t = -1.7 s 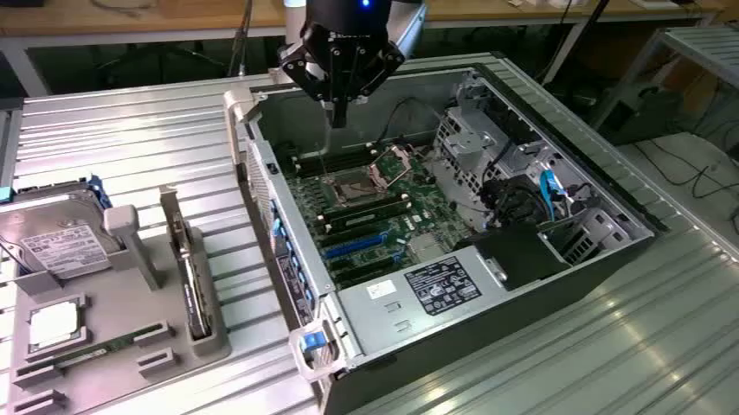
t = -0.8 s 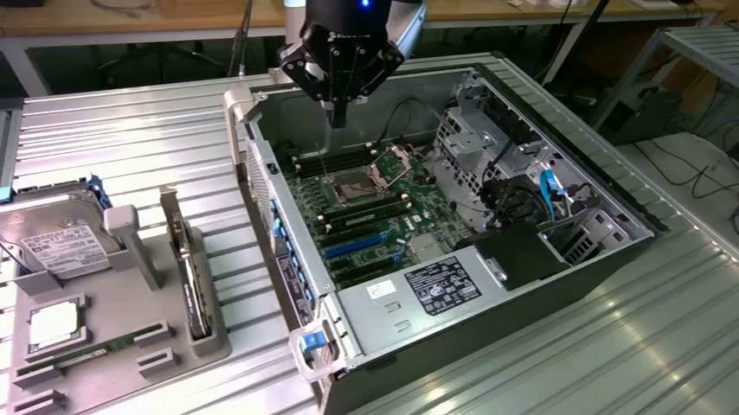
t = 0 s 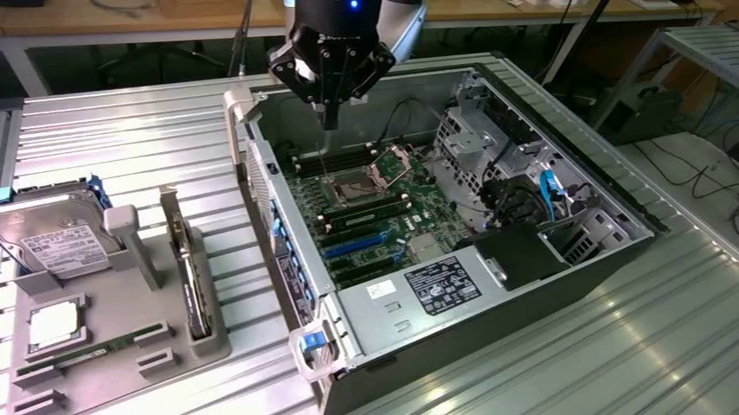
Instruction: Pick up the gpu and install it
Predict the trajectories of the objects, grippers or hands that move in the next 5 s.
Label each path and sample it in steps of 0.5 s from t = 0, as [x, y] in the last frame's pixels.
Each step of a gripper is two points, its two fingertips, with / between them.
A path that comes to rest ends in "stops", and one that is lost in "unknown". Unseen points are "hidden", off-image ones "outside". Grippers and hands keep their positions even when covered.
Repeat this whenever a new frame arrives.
gripper: [329, 125]/[329, 125] [330, 126]/[329, 126] [330, 128]/[329, 129] [329, 130]/[328, 130] [328, 132]/[328, 132] [328, 132]/[328, 132] [327, 134]/[327, 134] [326, 135]/[326, 135] stops

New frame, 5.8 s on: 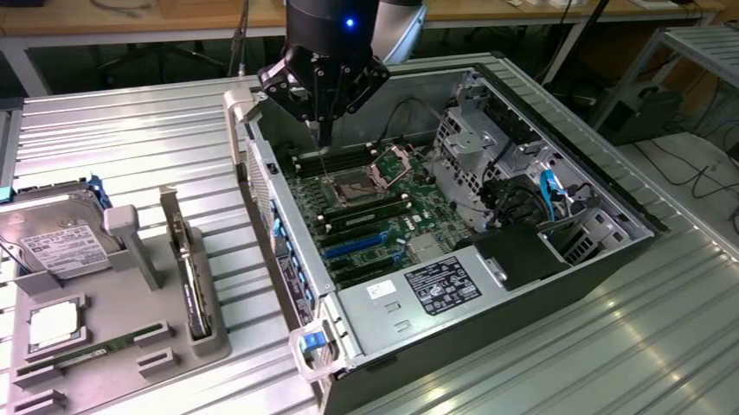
gripper: [323, 142]/[323, 142] [323, 143]/[323, 143] [323, 144]/[323, 144] [321, 145]/[321, 145] [316, 148]/[315, 148] [309, 151]/[308, 151] [301, 156]/[300, 156] [288, 159]/[288, 159] [275, 162]/[274, 162] [263, 165]/[262, 166] [252, 169]/[252, 169]

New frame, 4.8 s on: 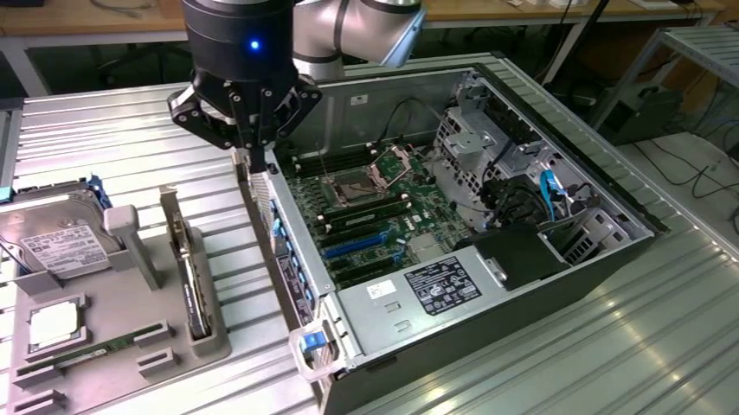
gripper: [256, 167]/[256, 168] [246, 170]/[246, 171] [236, 174]/[236, 174] [229, 178]/[228, 178] [225, 185]/[224, 185] [217, 189]/[216, 189] [210, 195]/[209, 195] [203, 201]/[202, 201] [197, 207]/[196, 207] [191, 213]/[190, 213] [177, 216]/[176, 217]

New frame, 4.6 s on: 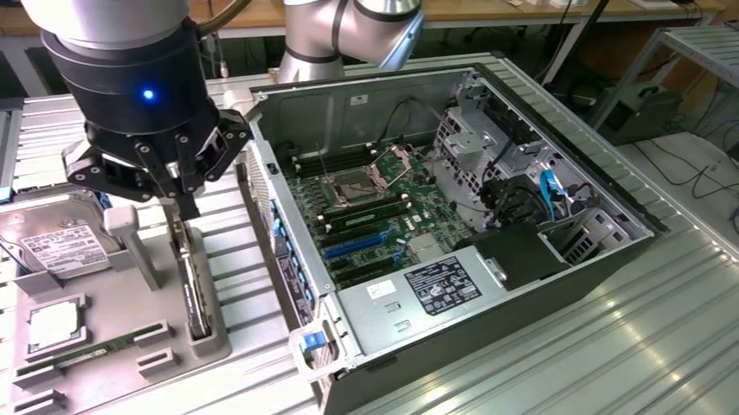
gripper: [189, 213]/[188, 214] [174, 217]/[174, 217] [163, 217]/[163, 218] [158, 216]/[157, 217] [158, 216]/[157, 217] [158, 216]/[157, 217] [162, 215]/[154, 218] [170, 212]/[145, 221] [183, 207]/[129, 224] [189, 203]/[121, 225] [190, 205]/[122, 225]

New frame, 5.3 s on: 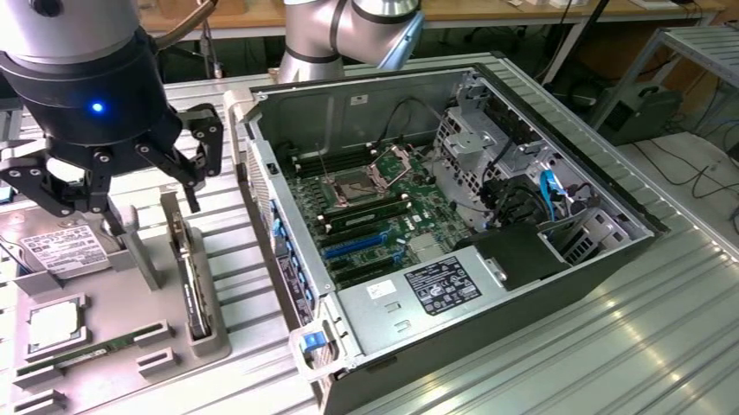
gripper: [191, 208]/[124, 228] [193, 215]/[127, 235] [195, 222]/[131, 242] [197, 227]/[134, 247] [199, 234]/[138, 254] [200, 238]/[141, 258] [203, 240]/[145, 260] [206, 242]/[149, 262] stops

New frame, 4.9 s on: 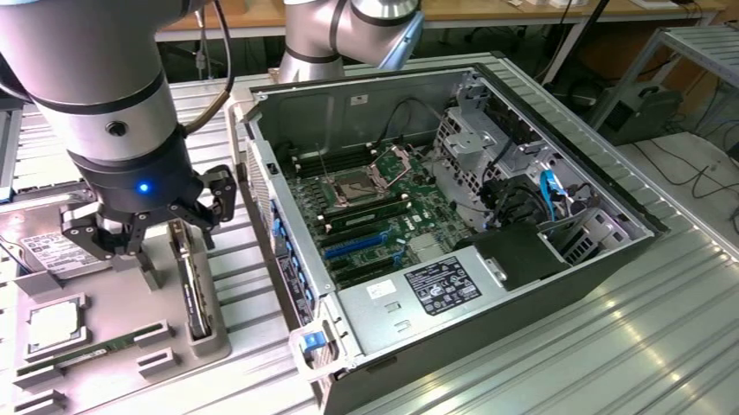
gripper: [207, 244]/[151, 263] [208, 246]/[153, 265] [209, 249]/[154, 267] [210, 250]/[155, 269] [210, 253]/[156, 271] [212, 256]/[158, 273] [212, 259]/[159, 276] [213, 262]/[159, 279] [214, 265]/[161, 282] stops

